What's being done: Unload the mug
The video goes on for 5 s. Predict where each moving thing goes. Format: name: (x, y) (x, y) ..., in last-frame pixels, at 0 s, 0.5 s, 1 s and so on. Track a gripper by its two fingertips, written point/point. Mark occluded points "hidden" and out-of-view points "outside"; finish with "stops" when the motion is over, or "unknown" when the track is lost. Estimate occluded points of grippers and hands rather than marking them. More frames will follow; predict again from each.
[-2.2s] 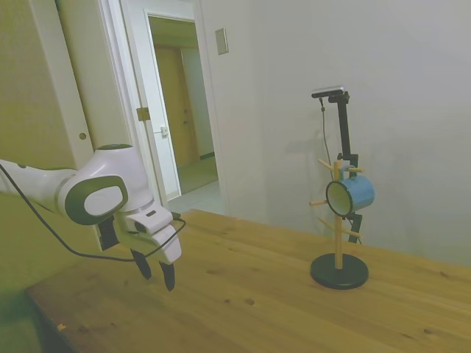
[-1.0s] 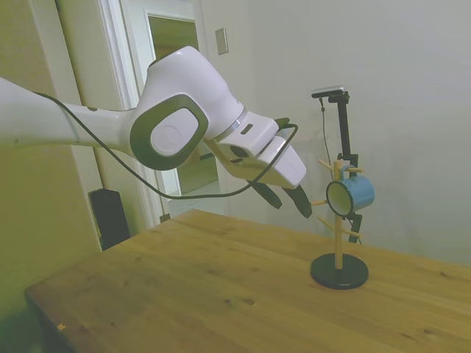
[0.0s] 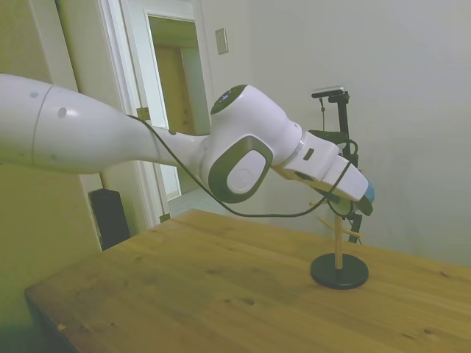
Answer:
blue enamel mug: (350, 193) (350, 193) (350, 193) (350, 193) (351, 193) (355, 191) (360, 190) (360, 190) (360, 190) (360, 189) (367, 188)
wooden mug tree with black base: (339, 225) (339, 225) (339, 225) (339, 225) (339, 225) (341, 226) (345, 227) stops
gripper: (370, 212)/(340, 201) (376, 211)/(347, 201) (388, 211)/(359, 201) (394, 213)/(364, 202) (384, 207)/(363, 199) (374, 204)/(364, 200) (363, 202)/(362, 201) (359, 199)/(359, 199) (361, 191)/(361, 191) (362, 185)/(362, 184) (367, 177)/(366, 177)

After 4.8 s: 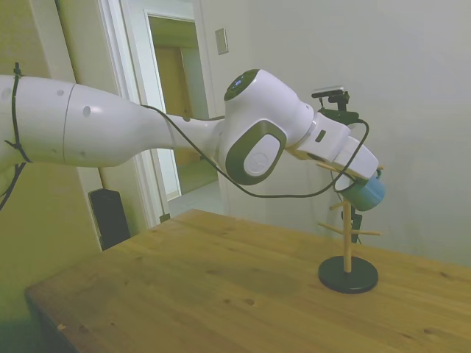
blue enamel mug: (360, 188) (377, 187) (315, 205) (222, 231) (224, 261) (233, 282) (235, 288) (235, 290) (237, 294) stops
gripper: (364, 181)/(364, 181) (383, 178)/(383, 178) (363, 195)/(363, 194) (230, 225)/(230, 225) (225, 265)/(225, 264) (245, 277)/(245, 277) (245, 282)/(245, 282) (246, 285)/(245, 285) (250, 297)/(246, 294) (255, 271)/(240, 263) (255, 230)/(228, 224)

